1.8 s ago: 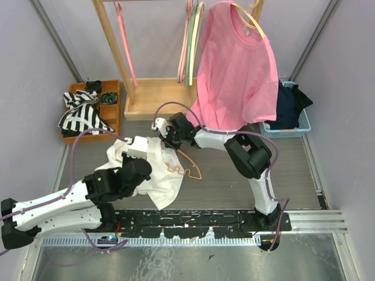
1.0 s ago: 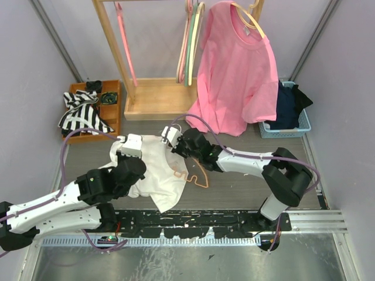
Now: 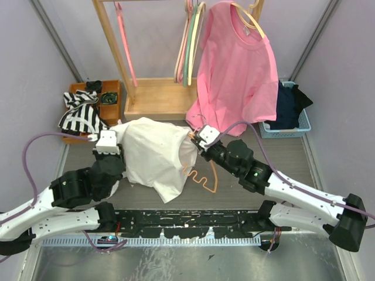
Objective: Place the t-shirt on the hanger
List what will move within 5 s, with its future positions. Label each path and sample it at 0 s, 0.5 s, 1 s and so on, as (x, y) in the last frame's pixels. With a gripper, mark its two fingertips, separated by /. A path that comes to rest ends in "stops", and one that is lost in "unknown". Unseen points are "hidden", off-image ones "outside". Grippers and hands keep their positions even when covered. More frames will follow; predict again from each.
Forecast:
white t-shirt: (152, 157) (157, 163) (160, 163) (162, 162) (164, 160) (165, 158) (166, 157) (165, 158) (163, 166) (168, 176) (168, 177)
orange hanger: (181, 153) (191, 160) (195, 160) (197, 160) (198, 158) (199, 156) (200, 155) (203, 158) (205, 167) (204, 178) (199, 177)
robot's left gripper: (116, 148)/(123, 148) (113, 147)/(124, 148) (120, 148)/(131, 149) (129, 142)/(129, 142) (120, 141)/(135, 145) (123, 155)/(135, 158) (135, 156)/(135, 156) (105, 138)/(105, 138) (94, 136)/(94, 136) (97, 155)/(97, 155) (91, 161)/(109, 160)
robot's right gripper: (193, 138)/(193, 137) (202, 146)/(203, 145) (206, 144)/(207, 143) (209, 144)/(209, 143) (211, 143)/(212, 142) (211, 141)/(212, 140) (212, 139)/(212, 138) (216, 140)/(217, 139) (217, 148)/(218, 147) (212, 161)/(212, 159) (206, 162)/(207, 161)

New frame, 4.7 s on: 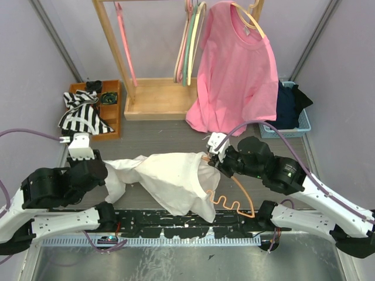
white t-shirt: (169, 179) (167, 175) (163, 171) (156, 166) (154, 165) (154, 163) (154, 162) (154, 160) (156, 160) (160, 165) (162, 167)
orange hanger: (203, 180) (195, 174) (187, 168) (178, 164) (175, 164) (174, 162) (175, 161) (176, 160) (178, 160) (184, 163) (189, 164)
robot's left gripper: (95, 163)/(104, 162) (92, 159)/(111, 159) (125, 165)/(140, 167) (158, 154)/(172, 156) (168, 150)/(170, 151) (168, 149)/(168, 149) (153, 148)/(176, 152) (156, 144)/(164, 146) (163, 149)/(163, 149) (168, 155)/(168, 155) (171, 158)/(171, 158)
robot's right gripper: (209, 162)/(210, 161) (205, 158)/(206, 157) (196, 147)/(197, 147) (187, 146)/(188, 145) (185, 145)/(186, 144) (186, 142)/(187, 142) (186, 140)/(187, 139) (186, 138)/(186, 138) (190, 142)/(191, 141) (197, 145)/(197, 144) (205, 144)/(205, 143)

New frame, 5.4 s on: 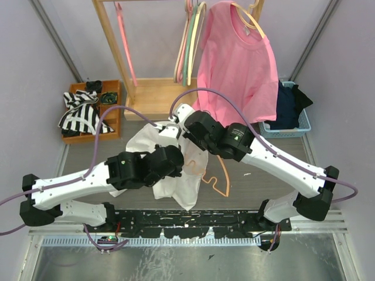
white t-shirt: (163, 162) (163, 159) (160, 157) (159, 156) (159, 156) (160, 156) (164, 155) (165, 156) (165, 156) (165, 155) (164, 151)
orange hanger: (189, 157) (185, 154) (182, 153) (180, 155) (180, 154) (180, 153) (183, 154) (183, 155) (184, 156) (184, 156) (184, 152)
robot's left gripper: (182, 162)/(182, 162) (193, 170)/(193, 170) (186, 187)/(186, 187) (182, 195)/(182, 195) (182, 197)/(182, 197) (182, 200)/(182, 200) (188, 206)/(188, 206) (190, 209)/(190, 209) (194, 209)/(194, 209) (199, 205)/(199, 205) (203, 196)/(203, 196)
robot's right gripper: (201, 134)/(201, 134) (197, 134)/(198, 134) (196, 139)/(197, 139) (196, 142)/(197, 142) (197, 142)/(198, 142) (199, 143)/(200, 143) (200, 143)/(201, 143) (200, 142)/(201, 142) (200, 143)/(201, 143) (196, 144)/(197, 144) (197, 140)/(198, 140)

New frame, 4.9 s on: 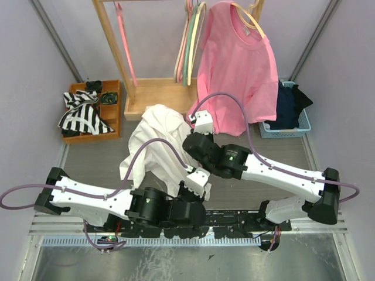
white t-shirt: (163, 151) (164, 152) (165, 163) (176, 175) (180, 182) (179, 185) (176, 184) (172, 183) (167, 180) (161, 178) (160, 176)
orange hanger: (184, 152) (182, 153) (186, 164) (191, 176) (191, 181) (189, 182) (186, 180) (183, 178) (178, 173) (173, 168) (175, 166)
robot's left gripper: (203, 198)/(203, 198) (199, 187)/(203, 189) (186, 178)/(195, 184) (149, 163)/(160, 169) (135, 160)/(151, 170) (150, 148)/(165, 154) (167, 149)/(177, 153) (167, 150)/(177, 155) (172, 150)/(177, 152) (171, 148)/(178, 152) (169, 150)/(173, 153)
robot's right gripper: (197, 141)/(198, 140) (193, 140)/(194, 139) (195, 149)/(196, 149) (199, 162)/(200, 161) (197, 167)/(198, 166) (197, 167)/(198, 166) (194, 165)/(194, 164) (190, 159)/(190, 158) (181, 154)/(181, 153) (177, 150)/(178, 149) (179, 149)/(179, 148)

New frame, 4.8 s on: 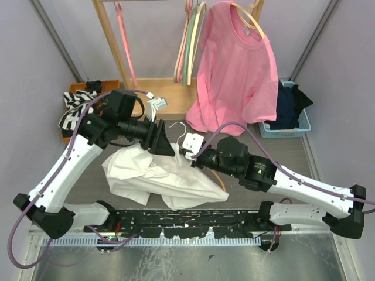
white t-shirt: (161, 176) (160, 176) (159, 173) (154, 175) (151, 174) (150, 173) (149, 173) (151, 171) (152, 170) (158, 168) (164, 167)
orange hanger: (175, 167) (174, 165) (175, 161) (168, 163) (165, 161) (164, 160) (163, 159) (165, 156) (166, 156) (169, 155) (172, 153)
robot's left gripper: (168, 150)/(175, 154) (172, 153)/(172, 154) (171, 146)/(172, 147) (165, 151)/(166, 152) (160, 147)/(161, 148) (160, 147)/(161, 148) (160, 146)/(161, 147) (161, 143)/(162, 145) stops
robot's right gripper: (179, 148)/(180, 147) (179, 150)/(179, 149) (183, 142)/(187, 136) (212, 123)/(232, 119) (218, 153)/(233, 155) (213, 156)/(223, 158) (211, 160)/(221, 162) (214, 155)/(221, 157) (215, 153)/(217, 153) (218, 147)/(218, 147) (219, 136)/(219, 136)

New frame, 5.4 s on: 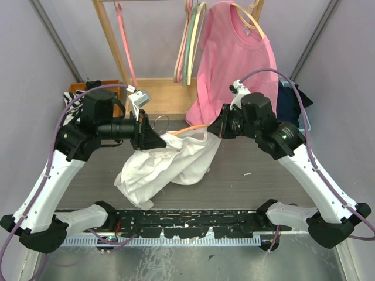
white t-shirt: (166, 165) (165, 163) (164, 173) (165, 175) (166, 174) (169, 173) (171, 172) (182, 167) (191, 161) (191, 156) (190, 157)
orange hanger: (172, 152) (172, 152) (171, 160) (171, 164) (173, 162) (175, 160) (177, 158) (187, 152) (197, 144) (198, 138) (196, 138)
robot's left gripper: (165, 143)/(166, 144) (165, 143)/(166, 144) (163, 151)/(164, 152) (163, 156)/(164, 157) (167, 153)/(167, 154) (168, 152)/(169, 153) (170, 148)/(171, 150) (165, 121)/(169, 126) (147, 130)/(154, 134) (136, 136)/(146, 141) (135, 132)/(147, 136)
robot's right gripper: (208, 129)/(209, 129) (191, 133)/(192, 133) (206, 136)/(213, 131) (190, 134)/(199, 127) (176, 130)/(184, 123) (165, 131)/(171, 125) (171, 126)/(172, 126) (187, 115)/(188, 115) (195, 109)/(196, 108) (198, 102)/(199, 102) (193, 104)/(194, 103)

